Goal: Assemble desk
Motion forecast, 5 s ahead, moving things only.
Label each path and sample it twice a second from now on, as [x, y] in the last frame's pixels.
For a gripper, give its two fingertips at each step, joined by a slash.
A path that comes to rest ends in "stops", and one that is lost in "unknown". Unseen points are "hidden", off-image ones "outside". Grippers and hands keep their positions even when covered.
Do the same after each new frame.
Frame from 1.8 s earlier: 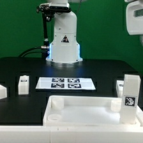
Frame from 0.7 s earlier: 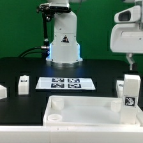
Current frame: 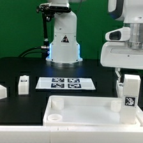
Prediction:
white desk leg: [122, 89] [122, 89] [123, 89] [123, 89] [126, 89] [126, 89] [124, 89] stops
gripper: [125, 82]/outside [114, 90]/[136, 92] [112, 90]/[134, 93] [115, 91]/[129, 93] [122, 92]/[122, 92] [122, 92]/[122, 92] [114, 91]/[129, 93] [113, 88]/[135, 90] [129, 81]/outside [132, 84]/outside [133, 84]/outside

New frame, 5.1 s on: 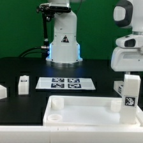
white desk leg: [123, 89] [123, 89] [123, 89] [123, 89] [123, 89] [124, 89] [125, 89] [114, 88] [106, 87] [100, 85] [97, 85]
gripper: [133, 84]/outside [133, 84]/outside [126, 81]/outside [120, 84]/[140, 83] [118, 92]/[137, 92] [122, 92]/[132, 93] [123, 92]/[132, 93] [115, 91]/[124, 91] [102, 90]/[111, 90] [96, 87]/[105, 87] [95, 87]/[103, 87]

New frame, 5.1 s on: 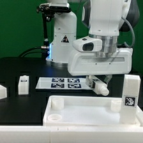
white desk leg: [97, 85] [97, 86] [101, 87] [106, 87] [111, 88] [109, 88] [104, 89] [100, 90] stops
gripper: [95, 88]/[103, 87] [97, 89]/[103, 87] [105, 89]/[106, 87] [119, 88]/[116, 86] [121, 88]/[115, 86] [107, 90]/[99, 88] [108, 90]/[96, 88] [115, 80]/[96, 77] [111, 81]/[96, 77] [102, 81]/[99, 77] [95, 82]/[103, 79]

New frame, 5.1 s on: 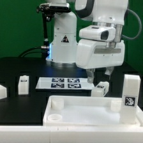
white desk leg: [100, 90] [100, 90] [100, 90] [100, 90] [100, 90] [100, 90] [100, 90] [100, 90] [96, 81] [92, 72] [87, 64]
gripper: [93, 82]/[105, 80] [93, 82]/[111, 81] [85, 83]/[107, 84] [86, 83]/[107, 85] [86, 81]/[106, 83] [91, 85]/[110, 88] [89, 85]/[107, 89] [90, 88]/[108, 92] [93, 89]/[103, 92] [88, 76]/[97, 77] [82, 63]/[91, 63]

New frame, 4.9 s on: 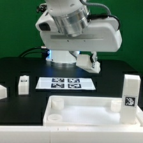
white desk leg: [88, 64] [81, 66] [74, 67] [66, 73] [59, 78] [56, 86] [55, 91] [54, 94] stops
gripper: [82, 61]/[91, 61] [65, 60]/[76, 59] [67, 59]/[79, 58] [58, 60]/[72, 60] [51, 66]/[64, 66] [50, 74]/[63, 75] [49, 81]/[62, 82] [49, 83]/[62, 84] [41, 83]/[70, 85] [41, 77]/[72, 77] [47, 81]/[73, 81]

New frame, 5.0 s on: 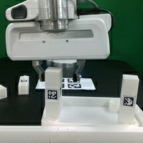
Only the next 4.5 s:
white desk leg: [54, 94] [57, 95] [55, 95] [54, 95] [52, 95] [54, 94] [56, 94] [58, 95] [57, 95] [59, 96]
white desk top: [90, 112] [94, 112] stops
white desk leg: [128, 100] [133, 99] stops
gripper: [47, 81]/[73, 81] [51, 81]/[64, 82] [54, 80]/[58, 83] [50, 78]/[60, 84] [39, 79]/[64, 81] [37, 78]/[70, 76] [47, 77]/[60, 77] [49, 77]/[58, 79] [50, 77]/[51, 80] [58, 77]/[52, 80]

